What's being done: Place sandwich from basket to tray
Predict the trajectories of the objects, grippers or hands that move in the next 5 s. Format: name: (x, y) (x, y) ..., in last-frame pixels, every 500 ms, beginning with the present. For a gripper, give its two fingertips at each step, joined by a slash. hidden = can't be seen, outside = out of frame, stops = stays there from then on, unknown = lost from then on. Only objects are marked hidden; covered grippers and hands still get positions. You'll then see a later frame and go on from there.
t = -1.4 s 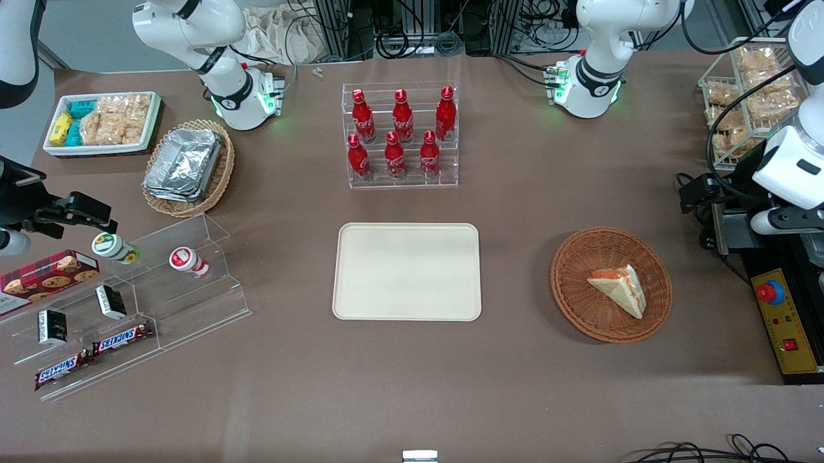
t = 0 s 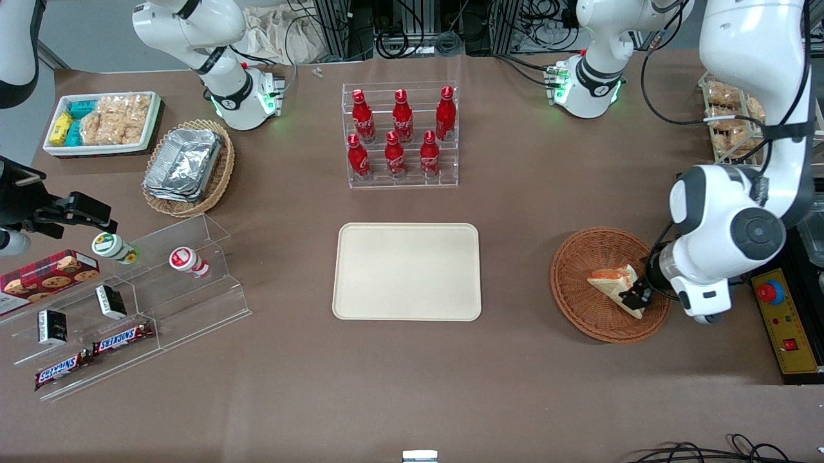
triangular sandwich: (621, 288) (621, 288) (626, 285) (595, 269) (531, 245) (486, 254) (463, 259) stops
gripper: (632, 302)/(649, 269) (625, 298)/(641, 268) (622, 297)/(632, 278) (626, 261)/(632, 254) (533, 236)/(541, 233) (483, 246)/(490, 245) (461, 253)/(467, 253) (450, 257)/(473, 259) (464, 269)/(503, 265) (539, 239)/(586, 234) (598, 215)/(649, 212)

